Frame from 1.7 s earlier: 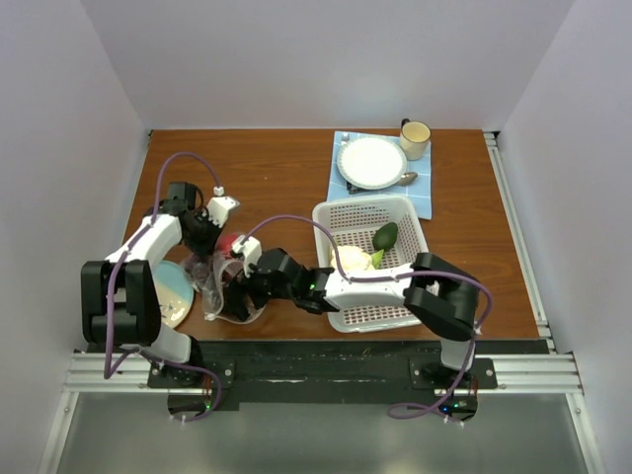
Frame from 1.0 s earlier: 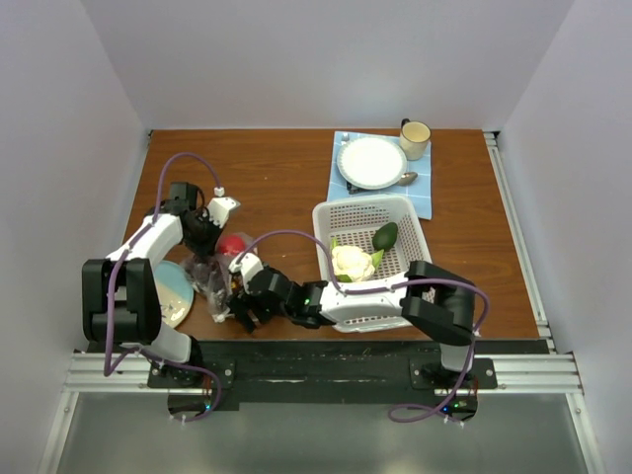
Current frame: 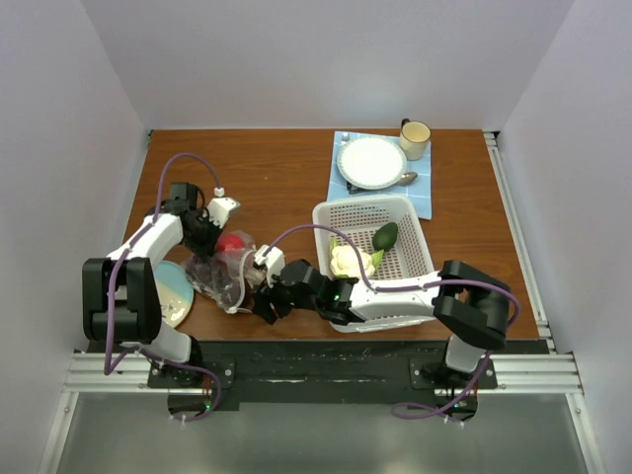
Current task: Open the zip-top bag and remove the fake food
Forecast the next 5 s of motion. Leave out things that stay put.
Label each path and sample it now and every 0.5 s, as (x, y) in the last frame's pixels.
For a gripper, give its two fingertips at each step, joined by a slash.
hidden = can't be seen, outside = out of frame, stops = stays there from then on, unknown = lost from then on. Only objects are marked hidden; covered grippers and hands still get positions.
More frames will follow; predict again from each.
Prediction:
clear dotted zip-top bag: (223, 272) (222, 274) (223, 277) (225, 277) (232, 277) (246, 262) (250, 266) (244, 228) (242, 246) (236, 265) (230, 264)
dark red apple: hidden hidden hidden hidden (311, 240) hidden (360, 230) (362, 236) (363, 236) (360, 235) (337, 228)
bright red round fruit: (230, 246) (229, 246) (229, 246) (230, 247) (238, 245) (257, 231) (247, 233) (249, 201) (241, 223) (235, 231) (223, 233)
dark purple grape bunch: (206, 274) (205, 273) (202, 272) (202, 272) (205, 267) (230, 253) (224, 259) (227, 224) (226, 249) (215, 260) (205, 264)
white plastic basket: (374, 263) (374, 263) (374, 263) (374, 263) (374, 263) (374, 263) (374, 263) (374, 263) (374, 263) (367, 262) (362, 258)
green avocado: (385, 236) (385, 236) (385, 236) (385, 236) (385, 236) (385, 236) (389, 237) (389, 237) (391, 237) (389, 236) (362, 231)
robot's left gripper: (212, 253)/(212, 253) (212, 253)/(212, 253) (212, 254)/(212, 254) (211, 254)/(211, 254) (214, 250)/(214, 250) (239, 215)/(239, 215) (224, 237)/(224, 237) (235, 210)/(235, 210) (230, 216)/(230, 216) (221, 241)/(221, 241) (207, 245)/(207, 245)
robot's right gripper: (253, 309)/(266, 293) (238, 305)/(258, 281) (215, 315)/(236, 288) (222, 310)/(241, 288) (268, 271)/(291, 251) (350, 243)/(382, 236) (309, 259)/(344, 242) (297, 276)/(328, 256) (288, 276)/(319, 256) (281, 265)/(309, 249) (280, 270)/(306, 253)

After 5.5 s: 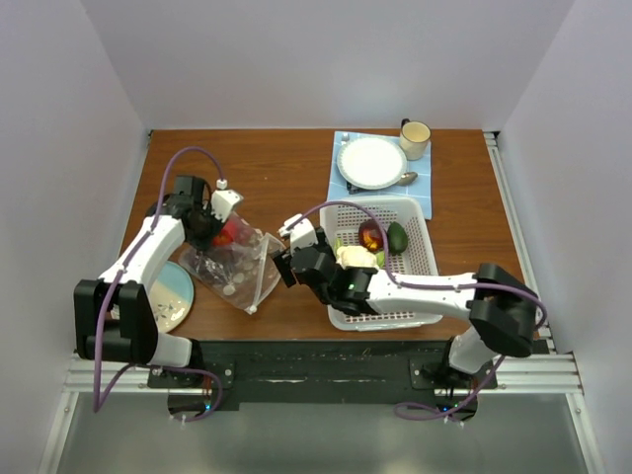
clear dotted zip-top bag: (232, 264) (225, 261) (223, 259) (224, 265) (235, 281) (233, 273) (232, 273) (230, 281) stops
bright red round fruit: (223, 233) (218, 230) (219, 230) (228, 233) (244, 248) (228, 244) (228, 243) (233, 247) stops
dark purple grape bunch: (205, 264) (202, 264) (203, 264) (203, 264) (213, 274) (215, 277) (216, 279) (213, 282) stops
robot's left gripper: (207, 245)/(207, 245) (192, 232)/(211, 246) (194, 202)/(206, 211) (209, 221)/(217, 226) (229, 251)/(229, 251) (205, 251)/(205, 251) (205, 255)/(205, 255) (211, 261)/(211, 261) (215, 258)/(215, 258) stops
robot's right gripper: (284, 262)/(310, 246) (267, 270)/(287, 255) (261, 267)/(281, 252) (254, 268)/(276, 252) (256, 272)/(279, 258) (263, 249)/(287, 237) (267, 270)/(288, 260) (238, 281)/(259, 268) (224, 283)/(245, 268) (243, 294)/(260, 278) (225, 287)/(246, 268)

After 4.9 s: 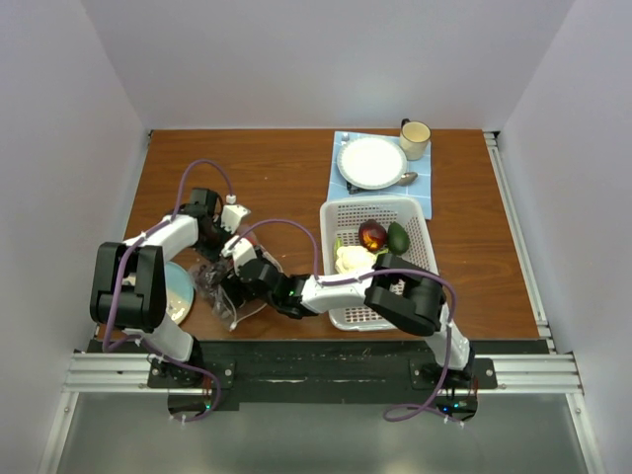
bright red round fruit: (238, 248) (237, 248) (238, 257) (235, 263) (236, 260) (237, 261) (239, 263) (238, 264) (238, 265) (237, 261) (238, 259)
red grape bunch: hidden hidden (240, 287) (261, 285) (320, 248) hidden (391, 261) stops
robot's left gripper: (217, 259)/(217, 259) (217, 259)/(217, 259) (217, 260)/(217, 260) (206, 252)/(206, 252) (204, 249)/(204, 249) (205, 249)/(205, 249) (207, 248)/(207, 248) (208, 249)/(208, 249) (215, 247)/(215, 247) (226, 259)/(226, 259) (190, 215)/(190, 215)
robot's right gripper: (227, 288)/(248, 269) (232, 286)/(246, 274) (254, 285)/(254, 285) (279, 282)/(279, 282) (330, 247)/(330, 247) (364, 231)/(382, 229) (330, 244)/(343, 239) (281, 289)/(282, 289) (235, 299)/(261, 275) (232, 270)/(260, 251) (242, 284)/(270, 264)

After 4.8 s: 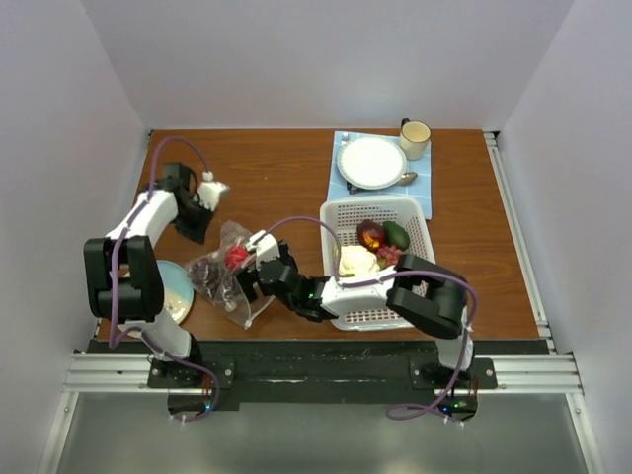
clear dotted zip-top bag: (227, 276) (227, 276) (229, 276) (232, 278) (235, 284) (239, 280) (246, 271) (245, 269) (245, 265) (242, 255) (242, 251)
bright red round fruit: (237, 258) (239, 261) (243, 262) (252, 267) (258, 270) (272, 261) (315, 241) (348, 232) stops
dark purple grape bunch: (208, 275) (208, 275) (209, 275) (213, 275) (220, 276) (221, 278) (223, 280) (223, 279) (224, 277) (223, 264) (228, 255)
robot's left gripper: (203, 242)/(203, 242) (211, 215)/(211, 215) (232, 251)/(232, 251) (241, 258)/(241, 258) (255, 267)/(255, 267) (256, 270)/(256, 270) (243, 253)/(243, 253) (191, 207)/(217, 224) (191, 256)/(215, 266) (217, 245)/(217, 245) (231, 222)/(231, 222)
robot's right gripper: (242, 280)/(270, 260) (248, 287)/(272, 270) (251, 289)/(273, 273) (253, 293)/(276, 276) (253, 284)/(277, 267) (256, 286)/(277, 269) (306, 250)/(334, 237) (332, 247)/(367, 234) (297, 267)/(329, 246) (287, 282)/(316, 261) (277, 287)/(305, 265)

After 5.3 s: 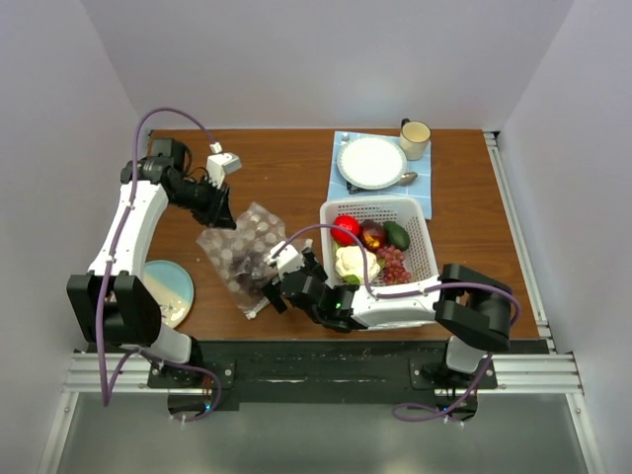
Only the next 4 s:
clear dotted zip-top bag: (247, 258) (246, 258) (246, 258) (243, 256) (241, 254) (240, 255) (246, 264) (247, 270) (248, 279)
dark purple grape bunch: (247, 269) (246, 268) (244, 268) (237, 269) (237, 269) (240, 269) (275, 274) (295, 256) hidden
robot's left gripper: (234, 224)/(236, 225) (232, 246)/(233, 247) (231, 250)/(231, 250) (232, 250)/(232, 250) (233, 251)/(233, 251) (229, 252)/(229, 252) (230, 261)/(230, 261) (227, 262)/(227, 262) (233, 213)/(256, 231)
robot's right gripper: (273, 288)/(301, 266) (273, 289)/(301, 266) (277, 286)/(301, 262) (250, 294)/(268, 265) (239, 302)/(256, 273) (258, 285)/(260, 282) (292, 280)/(294, 277) (334, 237)/(339, 235) (360, 248)/(399, 236)

